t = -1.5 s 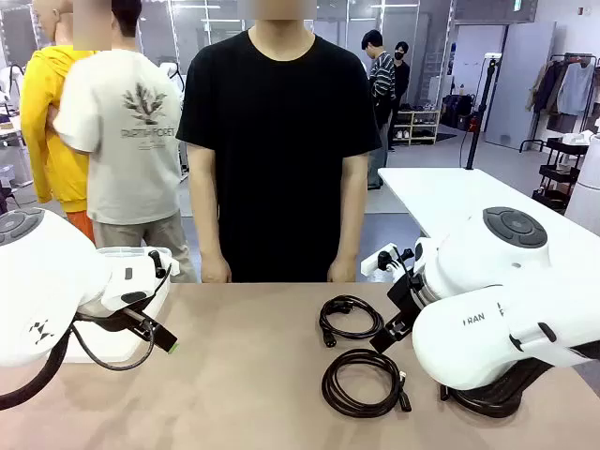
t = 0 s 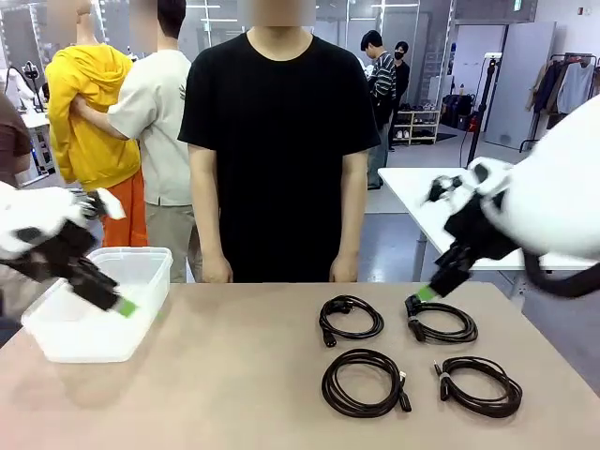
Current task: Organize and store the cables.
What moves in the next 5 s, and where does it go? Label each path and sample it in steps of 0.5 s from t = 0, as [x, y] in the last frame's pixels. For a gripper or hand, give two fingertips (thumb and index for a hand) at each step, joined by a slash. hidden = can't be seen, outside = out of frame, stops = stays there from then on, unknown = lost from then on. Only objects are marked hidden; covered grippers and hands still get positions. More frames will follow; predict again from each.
black coiled power cable: [352, 320] [352, 320] [352, 320] [352, 320] [345, 283] [375, 208] [398, 193] [390, 190] [381, 184] [390, 185] [398, 183]
hand on the left: [231, 282]/[224, 291] [228, 282]/[222, 290] [226, 282]/[220, 290] [224, 282]/[217, 290] [237, 279]/[230, 285] [315, 267]/[312, 277] [395, 199]/[400, 211] [403, 195]/[405, 206] [413, 188]/[415, 199] [430, 185]/[429, 195] [438, 183]/[437, 194]
hand on the right: [331, 281]/[338, 291] [326, 292]/[336, 300] [322, 302]/[333, 309] [317, 313]/[331, 318] [332, 269]/[344, 277] [367, 206]/[380, 210] [391, 190]/[408, 195] [387, 185]/[403, 193] [385, 177]/[400, 185] [398, 175]/[414, 182] [407, 173]/[423, 179]
robot's left gripper: [134, 314]/[116, 291] [6, 299]/[2, 272] outside stops
robot's right gripper: [436, 268]/[417, 295] [526, 254]/[520, 278] [591, 263]/[582, 282] [592, 264]/[582, 281] [592, 264]/[583, 282] [592, 264]/[583, 282] [592, 264]/[583, 282] [577, 258]/[565, 275] [488, 240]/[458, 240] [443, 256]/[405, 252] [439, 301]/[401, 300]

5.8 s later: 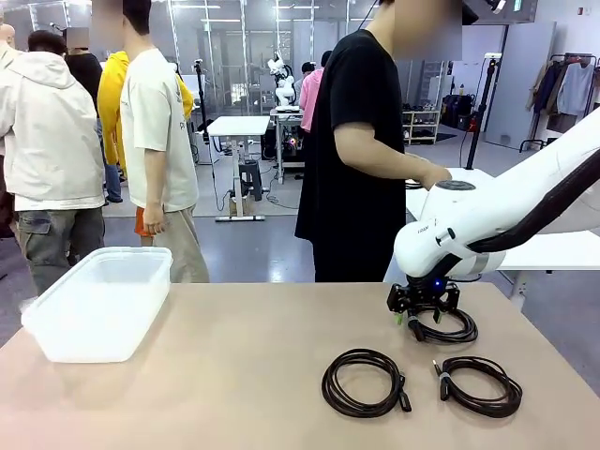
black coiled power cable: [411, 179] [426, 183] [426, 184] hidden hidden hidden hidden hidden hidden hidden [439, 189]
black power cable with grey strap: [442, 321] [443, 321] [443, 319] [419, 301] [365, 293] [311, 309] [291, 319] [289, 325] stops
hand on the left: [449, 179]/[448, 191] [446, 211]/[452, 221] [442, 194]/[447, 204] outside outside outside outside outside outside outside [438, 167]/[438, 175]
hand on the right: [422, 171]/[437, 175] [426, 172]/[438, 173] [426, 171]/[440, 171] outside outside outside outside outside outside outside [439, 164]/[451, 168]
robot's left gripper: outside outside outside outside outside outside outside outside [3, 281]/outside [134, 254]/[105, 249] [224, 262]/[185, 265]
robot's right gripper: [432, 323]/[402, 322] [425, 322]/[403, 322] [416, 323]/[409, 323] [405, 292]/[398, 291] [337, 283]/[330, 283] [280, 303]/[273, 303] [278, 309]/[251, 307] [281, 305]/[253, 302] [312, 293]/[272, 290] [404, 285]/[367, 289] [501, 284]/[475, 293]

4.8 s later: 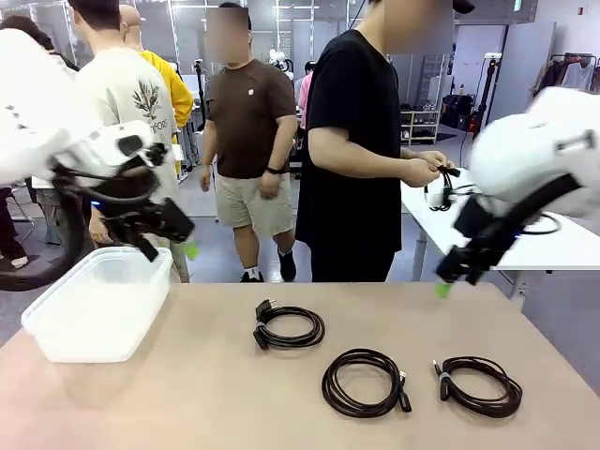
black coiled power cable: [440, 188] [437, 190] [432, 188] [427, 185] [426, 183] [425, 184] [423, 186] [421, 188] [418, 190] [415, 192] [412, 195]
black power cable with grey strap: [289, 325] [289, 325] [289, 325] [289, 325] [289, 325] [288, 326] [286, 327] [285, 328] [281, 318] [242, 278] [184, 245]
hand on the left: [437, 168]/[438, 175] [439, 166]/[439, 174] [443, 161]/[445, 170] [445, 156]/[448, 167] [443, 154]/[447, 165] [443, 157]/[447, 167] [443, 161]/[446, 172] [443, 166]/[445, 177] [441, 168]/[443, 180] [440, 172]/[439, 183] [440, 176]/[437, 187]
hand on the right: [439, 164]/[453, 168] [439, 163]/[449, 168] [437, 158]/[447, 164] [434, 154]/[446, 161] [434, 151]/[447, 158] [434, 152]/[446, 159] [434, 154]/[445, 161] [434, 157]/[444, 163] [433, 160]/[442, 165] [432, 164]/[441, 169] [434, 170]/[442, 173]
robot's left gripper: [189, 255]/[153, 256] [255, 274]/[214, 277] [272, 299]/[233, 297] [276, 315]/[239, 312] [278, 326]/[243, 323] [281, 322]/[245, 325] [257, 333]/[255, 333] [257, 332]/[253, 332] [259, 323]/[252, 324] [231, 244]/[224, 244] [165, 230]/[158, 229]
robot's right gripper: [466, 284]/[435, 293] [545, 289]/[529, 300] [567, 302]/[563, 320] [564, 299]/[558, 316] stops

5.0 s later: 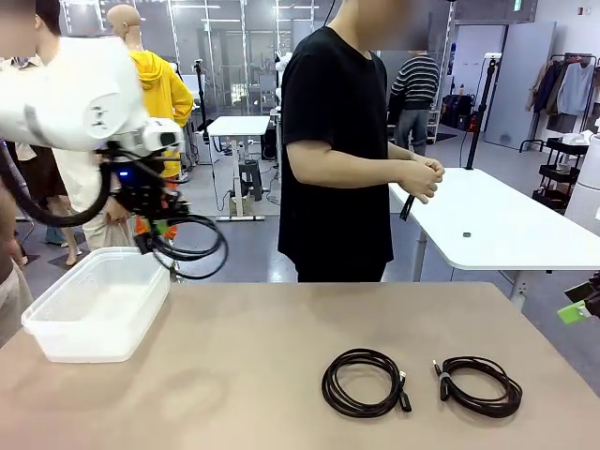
black coiled power cable: [412, 195] [412, 198] [412, 199] [411, 197] [408, 195] [403, 196] [400, 198] [396, 219] [392, 239] [384, 266] [356, 316]
black power cable with grey strap: [184, 245] [107, 260] [88, 276] [98, 297] [105, 314] stops
small grey velcro strap: hidden hidden hidden hidden hidden hidden hidden hidden hidden [393, 266] [360, 326]
hand on the left: [440, 176]/[437, 187] [436, 177]/[438, 187] [439, 172]/[441, 181] [440, 177]/[438, 186] [441, 182]/[436, 190] [434, 182]/[436, 191] [419, 182]/[422, 194] [398, 207]/[399, 220] [377, 231]/[376, 245] [356, 260]/[350, 273] [331, 302]/[315, 310]
hand on the right: [434, 170]/[442, 173] [433, 174]/[443, 182] [432, 172]/[442, 177] [430, 172]/[444, 178] [428, 172]/[444, 180] [427, 175]/[442, 187] [422, 183]/[439, 193] [412, 200]/[426, 209] [401, 217]/[413, 225] [392, 233]/[401, 241] [393, 246]/[393, 254]
robot's left gripper: [165, 230]/[158, 229] [79, 246]/[72, 244] [64, 264]/[57, 263] [83, 296]/[70, 294] [93, 293]/[61, 289] [96, 288]/[60, 283] [94, 289]/[62, 285] [96, 288]/[63, 284] [96, 245]/[68, 238] [76, 248]/[61, 234] [44, 274]/[36, 254]

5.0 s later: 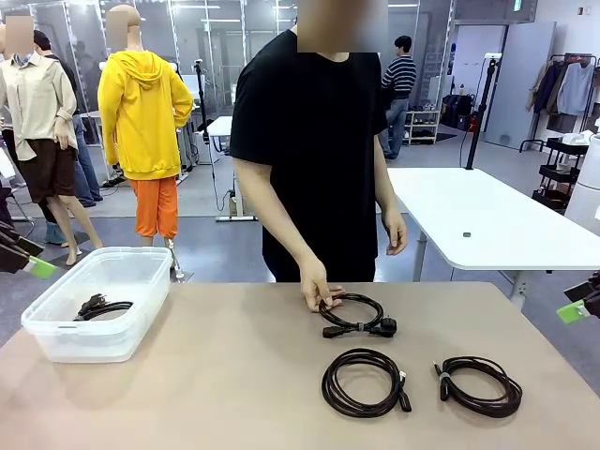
hand on the left: [331, 302]/[315, 310] [332, 293]/[320, 300] [357, 258]/[350, 265] [344, 277]/[337, 284] [333, 278]/[324, 285] [328, 269]/[320, 275] [320, 263]/[313, 268] [304, 270]/[296, 275] [256, 269]/[250, 275] [248, 268]/[243, 272] [246, 271]/[240, 277]
hand on the right: [393, 246]/[393, 254] [384, 241]/[390, 249] [377, 236]/[380, 243] [394, 247]/[396, 253] [403, 258]/[406, 264] [402, 266]/[405, 274] [402, 271]/[405, 280] [402, 264]/[405, 272] [361, 264]/[366, 273] [354, 264]/[359, 272] [351, 263]/[356, 272]
robot's left gripper: [44, 274]/[36, 254] [47, 274]/[39, 254] [81, 267]/[77, 242] [224, 273]/[222, 241] [306, 288]/[302, 257] [351, 308]/[344, 281] [358, 323]/[353, 298] [355, 334]/[351, 309] [361, 332]/[356, 307] [359, 332]/[355, 316] [356, 331]/[355, 326]

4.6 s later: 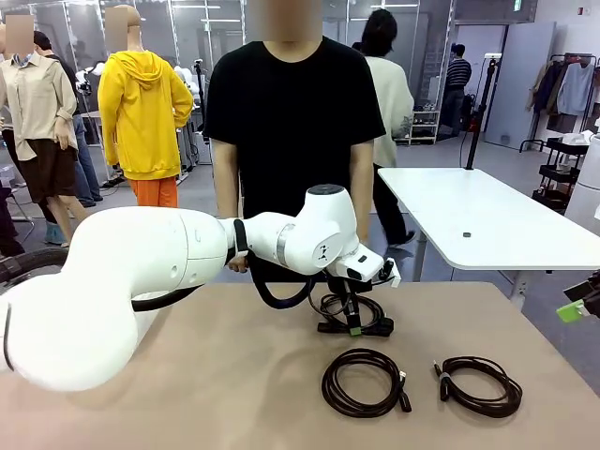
black coiled power cable: [353, 316] [353, 315] [352, 292] [352, 256] [262, 249] [173, 243] [102, 239] [102, 247] [103, 266] [105, 295] [103, 305]
black coiled USB cable: [364, 383] [364, 383] [364, 383] [364, 383] [362, 369] [360, 355] [360, 329] [371, 267] [374, 230] [374, 208] [391, 191]
small grey velcro strap: hidden hidden hidden hidden hidden hidden hidden hidden hidden [98, 300] [98, 318]
hand on the left: [247, 267]/[241, 272] [246, 273]/[240, 278] [254, 275]/[248, 280] [268, 275]/[262, 280] [272, 269]/[267, 275] [276, 263]/[271, 269] [284, 262]/[279, 268] [327, 252]/[326, 269] [371, 223]/[378, 250] [382, 219]/[384, 233] [412, 202]/[410, 212]
hand on the right: [352, 263]/[357, 272] [350, 263]/[355, 272] [368, 265]/[374, 275] [398, 269]/[406, 280] [391, 298]/[400, 310] [384, 327]/[394, 339] [379, 333]/[390, 345] [383, 262]/[394, 276] [383, 225]/[396, 233] [382, 200]/[395, 203] [398, 183]/[410, 191]
robot's left gripper: [357, 331]/[355, 322] [356, 331]/[355, 326] [359, 313]/[358, 308] [351, 262]/[351, 257] [293, 219]/[295, 214] [136, 219]/[140, 213] [82, 249]/[87, 242] [83, 251]/[88, 244] [87, 272]/[91, 266] [92, 287]/[105, 266] [83, 285]/[100, 260]

